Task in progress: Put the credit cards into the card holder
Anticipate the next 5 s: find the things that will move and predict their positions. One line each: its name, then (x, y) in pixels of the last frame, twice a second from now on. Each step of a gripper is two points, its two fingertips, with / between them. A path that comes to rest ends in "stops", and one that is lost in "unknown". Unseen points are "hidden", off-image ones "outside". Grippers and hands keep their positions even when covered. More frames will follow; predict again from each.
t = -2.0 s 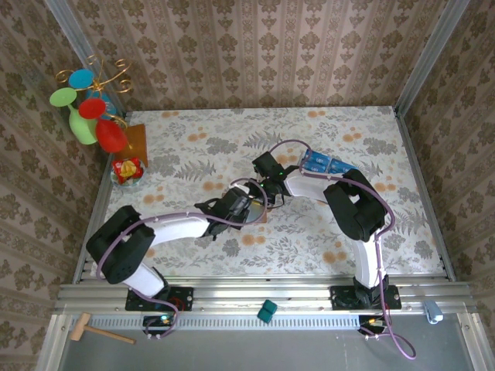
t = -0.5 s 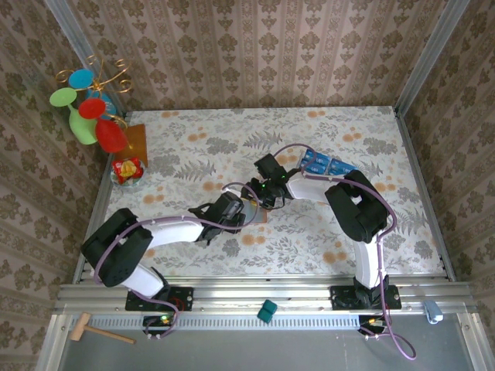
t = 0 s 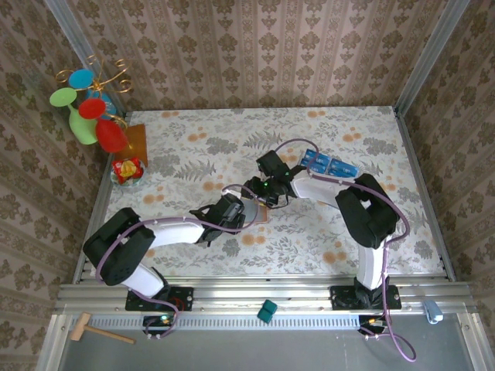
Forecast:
robot's left gripper: (221, 211)/(238, 217) (222, 211)/(239, 216) (216, 200)/(235, 205) (198, 204)/(220, 205) (204, 205)/(225, 206) (209, 198)/(231, 200) (208, 199)/(231, 201) (212, 200)/(234, 203) (214, 201)/(236, 205) (213, 201)/(236, 205) (209, 199)/(235, 203)
robot's right gripper: (243, 196)/(255, 201) (244, 195)/(256, 200) (229, 196)/(241, 201) (220, 202)/(232, 207) (226, 191)/(239, 195) (272, 198)/(286, 200) (276, 200)/(282, 201) (284, 209)/(286, 209) (281, 207)/(282, 208) (281, 183)/(295, 186) (308, 167)/(324, 169)

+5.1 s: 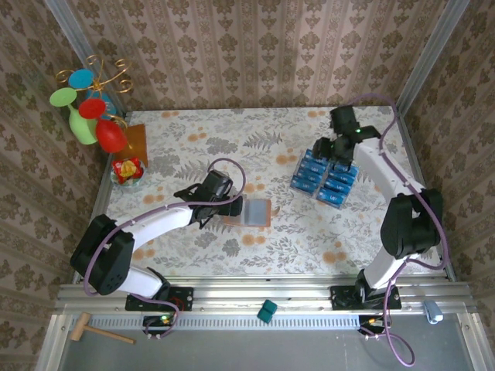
clear stand with blue cards: (324, 179) (324, 179) (321, 181) (318, 184) (316, 189) (318, 191) stops
robot's left gripper: (209, 199)/(236, 203) (210, 199)/(236, 202) (210, 198)/(236, 202) (210, 198)/(237, 202) (210, 195)/(236, 198) (209, 195)/(236, 198) (202, 194)/(229, 196) stops
robot's right gripper: (318, 154)/(334, 158) (365, 147)/(373, 154) (351, 166)/(356, 173) (348, 176)/(353, 183) (340, 193)/(346, 199) (343, 159)/(352, 166) (299, 179)/(309, 179) (300, 180)/(309, 179) (299, 180)/(306, 179) stops

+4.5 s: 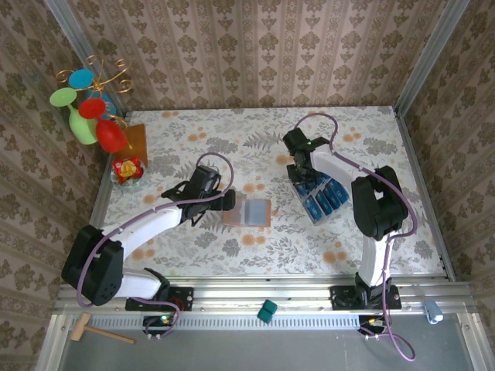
blue credit card: (299, 185) (299, 185) (299, 185) (296, 183) (285, 180) (266, 190) (250, 201) (254, 210) (254, 212) stops
robot's left gripper: (202, 195)/(229, 197) (201, 196)/(228, 197) (201, 196)/(227, 197) (201, 196)/(227, 197) (201, 196)/(227, 197) (201, 196)/(227, 198) (201, 203)/(227, 205) (202, 204)/(228, 208) (203, 207)/(229, 211) (209, 200)/(235, 206) (208, 206)/(234, 212)
robot's right gripper: (300, 181)/(304, 180) (298, 181)/(303, 180) (299, 182)/(301, 181) (298, 180)/(299, 180) (294, 164)/(295, 164) (266, 199)/(267, 199) (254, 199)/(254, 199) (259, 210)/(259, 210) stops

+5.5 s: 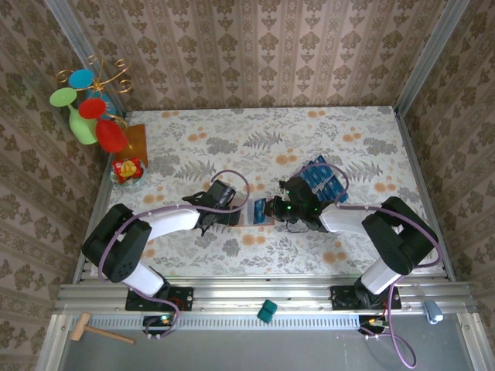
blue credit card: (260, 211) (255, 201) (252, 203) (251, 206) (257, 207) (260, 208) (258, 203) (255, 205) (252, 207) stops
robot's right gripper: (264, 209)/(265, 209) (260, 200)/(261, 201) (257, 202)/(257, 202) (256, 205)/(257, 205) (262, 206)/(263, 206) (266, 208)/(267, 208) (264, 202)/(264, 202) (259, 205)/(260, 205) (257, 206)/(257, 206) stops

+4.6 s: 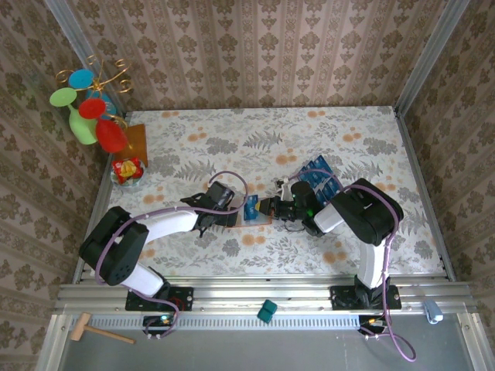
robot's right gripper: (256, 206)/(256, 207) (257, 209)/(257, 209) (257, 210)/(257, 210) (255, 210)/(256, 211) (254, 210)/(255, 210) (254, 211)/(254, 211) (254, 211)/(254, 211) (252, 211)/(252, 211) (247, 208)/(252, 211) (244, 203)/(256, 209) (240, 207)/(253, 211)

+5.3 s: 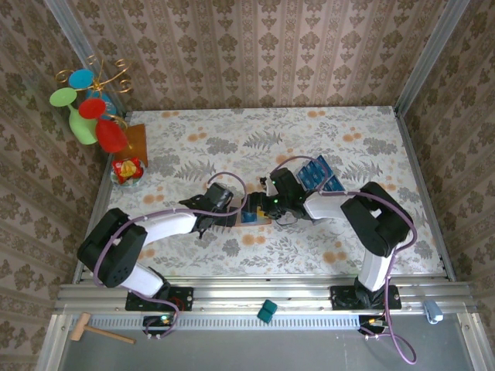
robot's left gripper: (203, 208)/(229, 213) (200, 209)/(226, 213) (191, 208)/(218, 211) (189, 215)/(215, 216) stops
robot's right gripper: (241, 208)/(255, 212) (247, 202)/(262, 203) (263, 207)/(264, 207) (262, 210)/(263, 210) (258, 210)/(258, 210) (252, 210)/(252, 210) (250, 210)/(250, 210) (257, 211)/(258, 211) (254, 207)/(255, 207) (253, 211)/(253, 210) (250, 211)/(251, 211)

